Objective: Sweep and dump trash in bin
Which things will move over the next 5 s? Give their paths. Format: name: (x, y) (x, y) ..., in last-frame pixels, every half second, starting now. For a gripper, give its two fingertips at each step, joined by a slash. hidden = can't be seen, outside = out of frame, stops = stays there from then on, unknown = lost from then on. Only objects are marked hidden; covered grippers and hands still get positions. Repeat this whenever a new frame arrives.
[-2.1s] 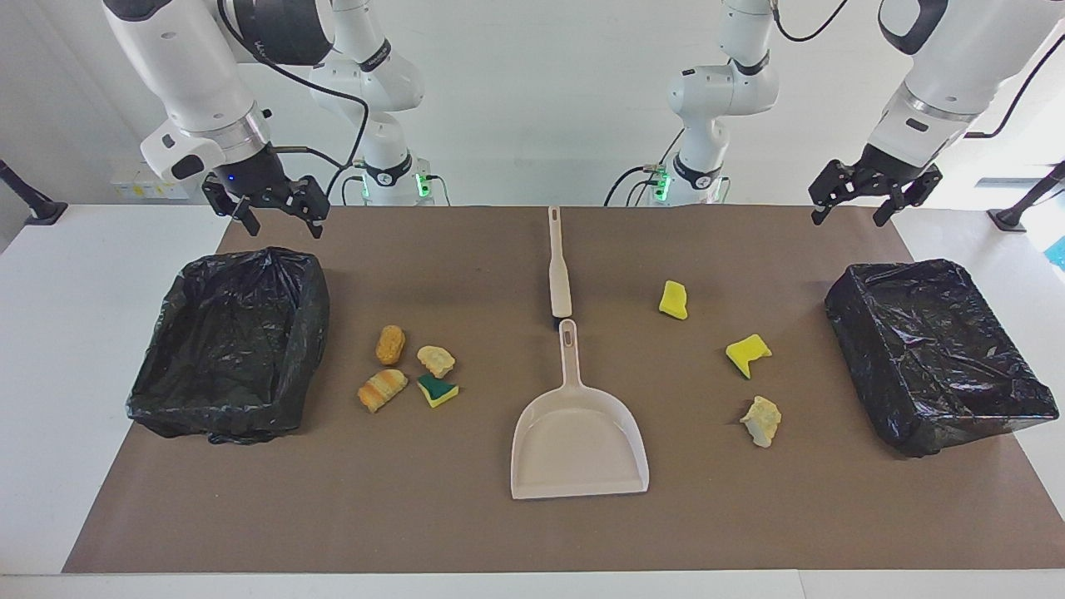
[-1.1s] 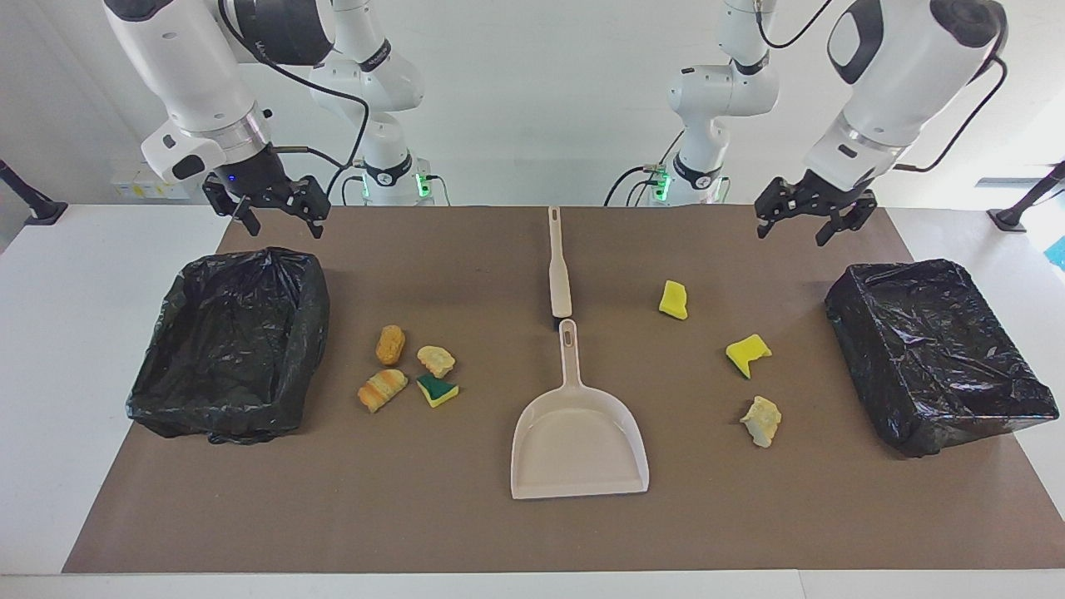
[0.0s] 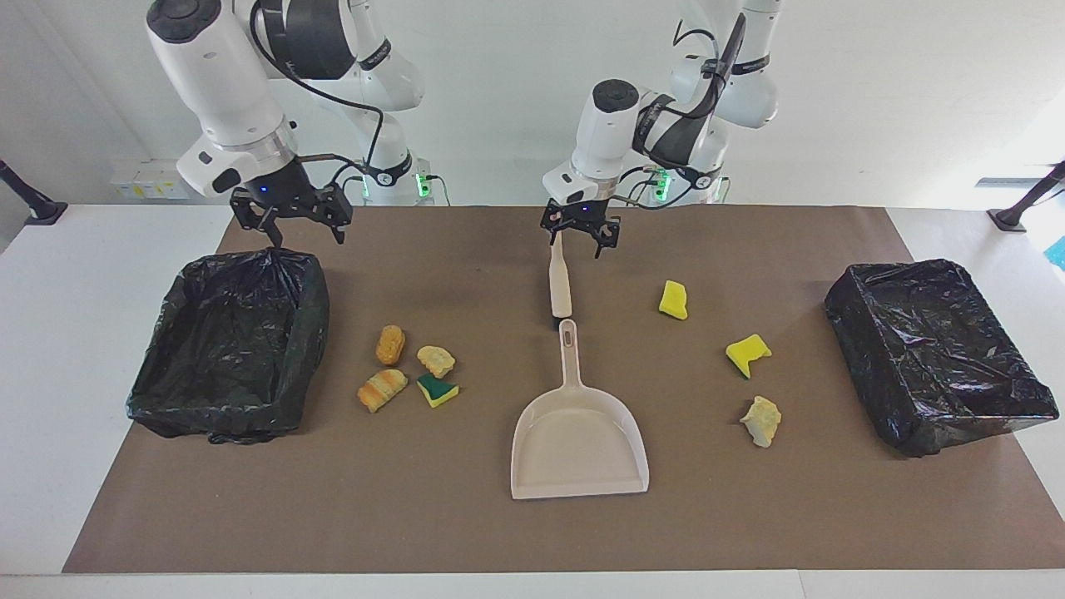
beige dustpan: (577, 433) (577, 433) (577, 433) (577, 433) (577, 433) (577, 433) (577, 433) (574, 433) (566, 424) (570, 398) (573, 358)
beige hand brush: (559, 273) (559, 273) (551, 274) (615, 271) (728, 296) (799, 346) (803, 415) (737, 380) (711, 335) (749, 326) (785, 316)
notched yellow sponge piece: (747, 353) (747, 353) (747, 353) (747, 353) (747, 353) (747, 353) (747, 353) (745, 351) (732, 338) stops
torn bread piece: (761, 421) (761, 421) (761, 421) (761, 421) (761, 421) (761, 421) (759, 420) (708, 382) (673, 348) stops
robot's left gripper: (554, 246)/(595, 258) (536, 237)/(573, 247) (550, 245)/(561, 248) (605, 237)/(617, 238) (710, 258)/(723, 256) (794, 303)/(808, 305) (814, 373)/(829, 378) (761, 348)/(772, 355) (721, 296)/(732, 303) (748, 287)/(762, 289) (771, 278)/(783, 276)
robot's right gripper: (280, 242)/(337, 239) (386, 302)/(440, 295) (459, 326)/(511, 325) (516, 340)/(566, 341) (539, 347)/(587, 347) (552, 354)/(587, 353) (557, 357)/(580, 356) (558, 357)/(574, 356) (542, 346)/(558, 343) (511, 332)/(525, 324) (508, 313)/(517, 302)

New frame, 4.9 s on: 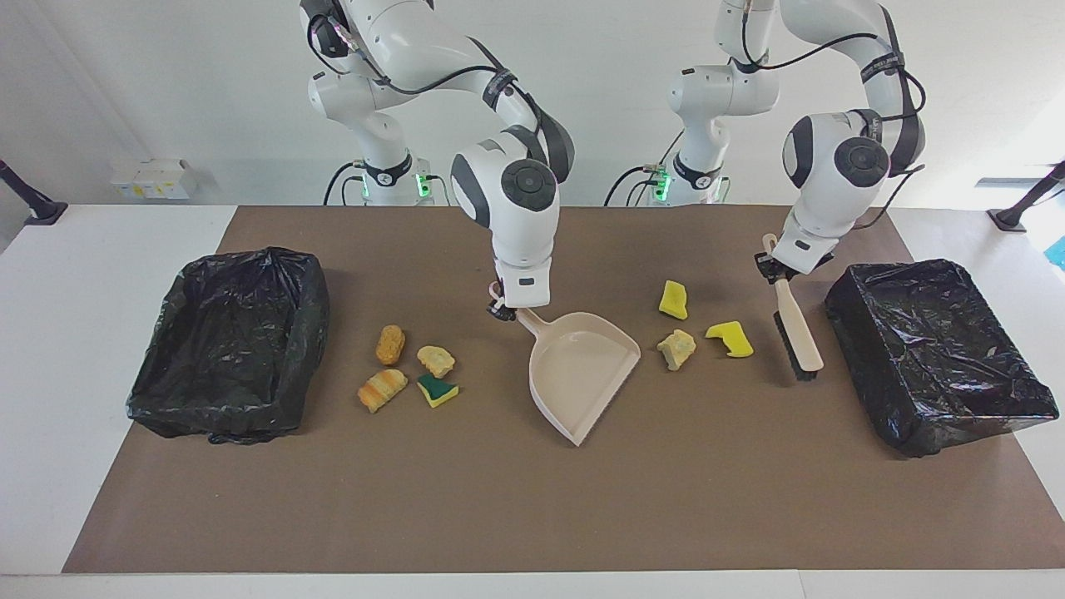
beige dustpan: (576, 366) (563, 333) (576, 315) (580, 312) (582, 314) (581, 314) (581, 313) (580, 313) (577, 314) (573, 317) (571, 319)
beige hand brush: (792, 318) (763, 310) (707, 325) (639, 314) (631, 300) (662, 278) (680, 266) (673, 279) (649, 292) (618, 286) (592, 270)
yellow sponge chunk: (672, 299) (672, 299) (672, 299) (672, 299) (672, 299) (672, 299) (672, 299) (658, 314) (636, 328) (610, 328) (586, 315)
notched yellow sponge piece: (730, 338) (730, 338) (681, 343) (619, 320) (592, 311) (585, 310) (584, 308) (584, 308) (582, 309) (574, 311) (561, 311)
torn bread piece: (676, 349) (676, 349) (653, 354) (597, 341) (578, 338) (575, 338) (574, 337) (575, 336) (575, 338) (570, 342) (567, 344)
robot's left gripper: (771, 281)/(784, 279) (741, 277)/(753, 274) (691, 292)/(703, 293) (635, 280)/(646, 284) (620, 261)/(632, 264) (639, 249)/(650, 245) (650, 234)/(658, 227) (649, 246)/(660, 244) (644, 258)/(655, 260) (631, 249)/(643, 252) (602, 231)/(613, 235)
robot's right gripper: (510, 317)/(520, 307) (495, 298)/(502, 286) (509, 286)/(515, 274) (513, 287)/(518, 275) (516, 287)/(521, 275) (515, 289)/(520, 277) (514, 289)/(519, 277) (511, 291)/(516, 279) (513, 293)/(517, 281) (502, 301)/(506, 289) (501, 304)/(505, 292)

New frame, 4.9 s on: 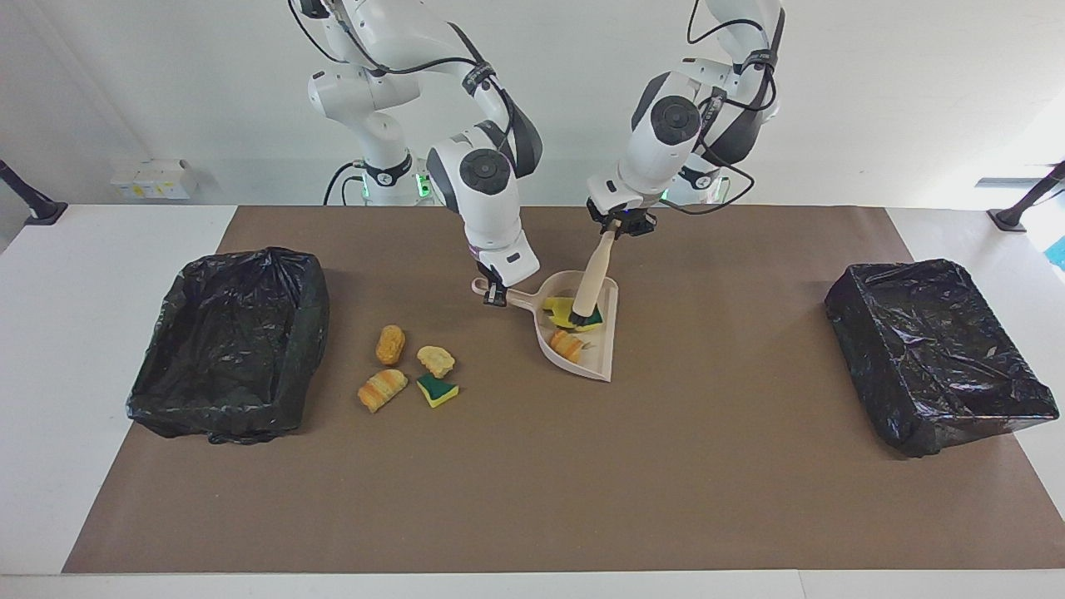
beige dustpan: (571, 319) (571, 319) (571, 319) (569, 319) (568, 319) (571, 325) (558, 336) (470, 323) (342, 303) (250, 284) (183, 279)
beige hand brush: (594, 273) (587, 260) (591, 246) (591, 239) (612, 247) (649, 264) (658, 276) (615, 266) (596, 260) stops
yellow sponge chunk: (586, 318) (586, 306) (593, 298) (587, 299) (585, 297) (590, 301) (580, 310) (493, 295) (371, 279) (284, 263) (223, 261)
notched yellow sponge piece: (561, 311) (562, 310) (568, 303) (565, 303) (564, 303) (569, 308) (557, 318) (469, 306) (343, 290) (254, 274) (190, 270)
torn bread piece: (567, 344) (567, 344) (567, 344) (566, 344) (565, 345) (568, 352) (555, 363) (471, 353) (343, 336) (252, 316) (186, 312)
robot's left gripper: (603, 233)/(614, 238) (595, 220)/(607, 224) (600, 205)/(611, 208) (595, 197)/(607, 200) (594, 198)/(606, 201) (651, 229)/(663, 229) (641, 238)/(652, 237) (597, 233)/(608, 232) (578, 229)/(593, 228) (604, 254)/(643, 249) (669, 298)/(714, 295)
robot's right gripper: (501, 304)/(505, 292) (501, 304)/(505, 292) (501, 304)/(505, 292) (501, 304)/(504, 292) (500, 305)/(503, 292) (502, 311)/(506, 298) (486, 317)/(491, 304) (387, 311)/(392, 296) (261, 292)/(267, 277) (149, 268)/(156, 253) (74, 249)/(84, 235)

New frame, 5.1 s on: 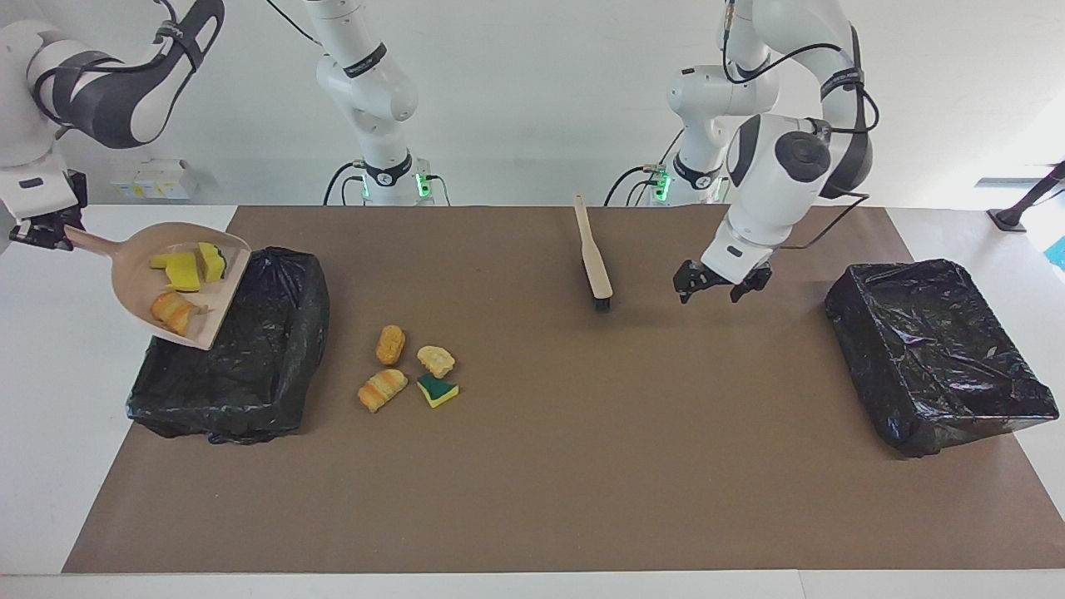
beige dustpan: (170, 278) (156, 278) (142, 278) (134, 268) (153, 273) (212, 292) (292, 322) (384, 349) (465, 378) (549, 391) (589, 401)
yellow sponge chunk: (211, 261) (225, 277) (239, 292) (240, 293) (240, 293) hidden hidden (240, 293) stops
notched yellow sponge piece: (178, 270) (180, 278) (181, 286) (210, 294) (207, 336) stops
torn bread piece: (173, 311) (222, 332) (271, 352) (273, 353) (273, 353) (273, 353) hidden (273, 353) stops
robot's left gripper: (684, 301)/(730, 299) (755, 282)/(807, 284) (757, 260)/(812, 264) (776, 231)/(834, 234) (776, 225)/(835, 230) (775, 228)/(834, 232) (792, 229)/(850, 232) stops
robot's right gripper: (66, 247)/(76, 232) (48, 247)/(59, 231) (34, 237)/(45, 221) (26, 223)/(35, 206) (46, 231)/(55, 214) (109, 253)/(119, 238) (216, 267)/(231, 255) (323, 269)/(341, 261) (439, 290)/(457, 286) (530, 308)/(548, 306) (571, 325)/(587, 323)

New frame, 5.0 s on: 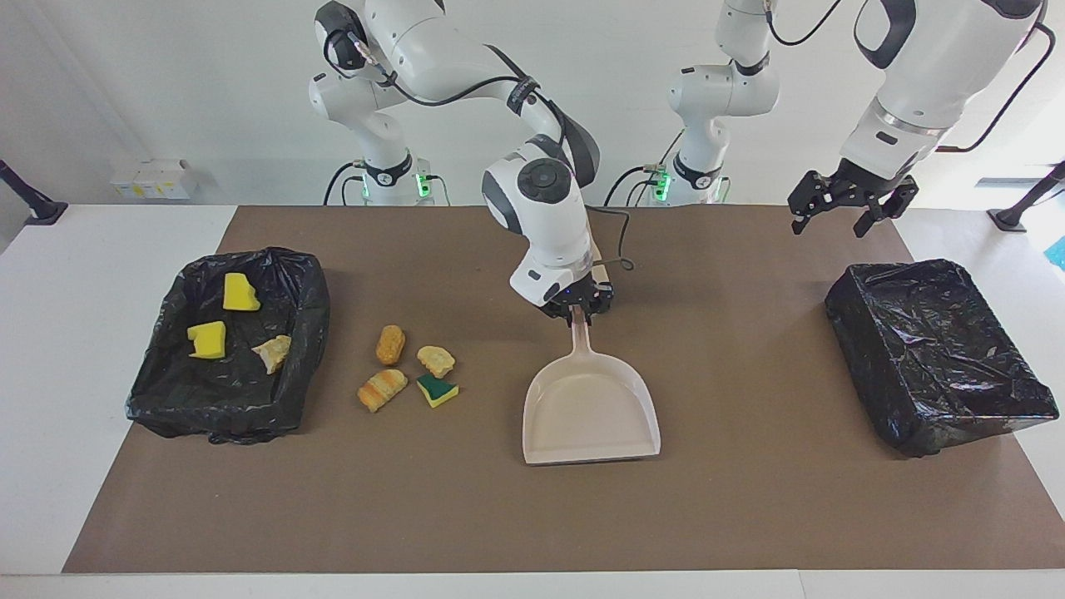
robot's left gripper: (800, 230)/(857, 232) (800, 230)/(857, 232) (800, 230)/(857, 232) (800, 230)/(857, 232) (800, 230)/(857, 232) (800, 230)/(857, 232) (789, 226)/(848, 229) (707, 219)/(763, 226) (623, 284)/(674, 291) (561, 327)/(608, 330) (549, 330)/(593, 333)
robot's right gripper: (571, 324)/(587, 322) (572, 331)/(588, 330) (571, 335)/(590, 335) (541, 325)/(589, 323) (416, 282)/(471, 279) (303, 264)/(362, 264) (255, 241)/(312, 245) (258, 229)/(315, 232) (256, 229)/(313, 233) (259, 231)/(316, 235) (300, 256)/(354, 256)

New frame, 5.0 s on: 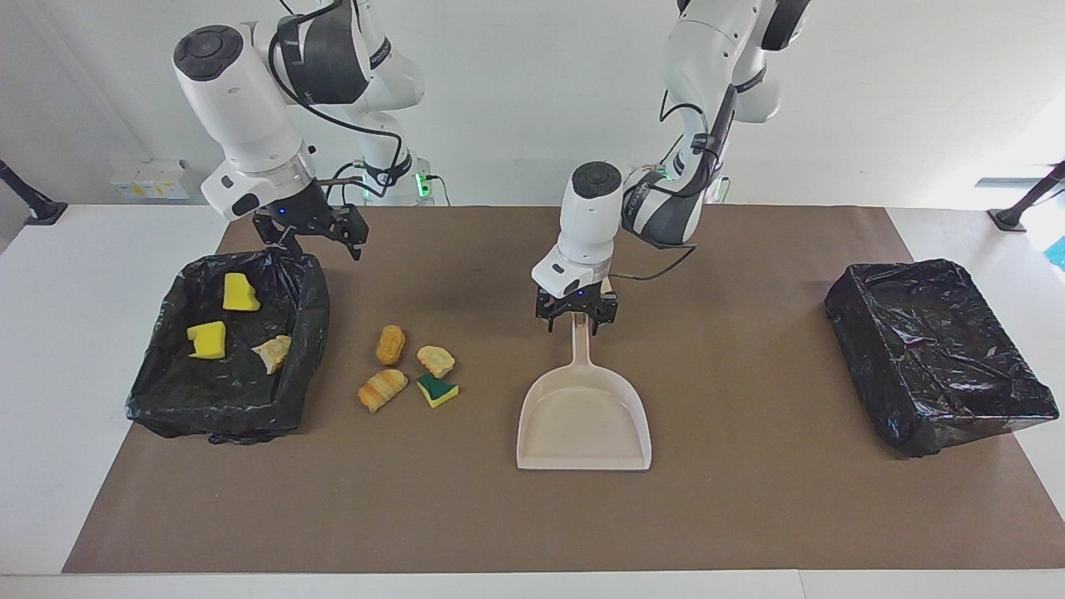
beige dustpan: (582, 408) (595, 422) (655, 448) (713, 438) (733, 398) (734, 368) (730, 365) (722, 369) (698, 371) (681, 371) (656, 376)
beige hand brush: (592, 258) (592, 258) (592, 258) (592, 258) (592, 258) (592, 258) (592, 259) (582, 271) (573, 278) (556, 291) (495, 307)
robot's left gripper: (550, 331)/(592, 334) (587, 348)/(603, 349) (652, 365)/(668, 367) (742, 353)/(760, 359) (791, 330)/(805, 342) (803, 322)/(813, 335) (801, 321)/(810, 334) (792, 327)/(802, 340) (764, 330)/(773, 344) (755, 331)/(763, 344) (723, 334)/(731, 347)
robot's right gripper: (302, 256)/(356, 256) (383, 287)/(434, 283) (456, 280)/(503, 276) (535, 239)/(578, 233) (566, 222)/(603, 215) (567, 227)/(592, 223) (576, 224)/(586, 222) (565, 235)/(576, 233) (561, 237)/(573, 236) (546, 247)/(558, 246) (492, 260)/(505, 261)

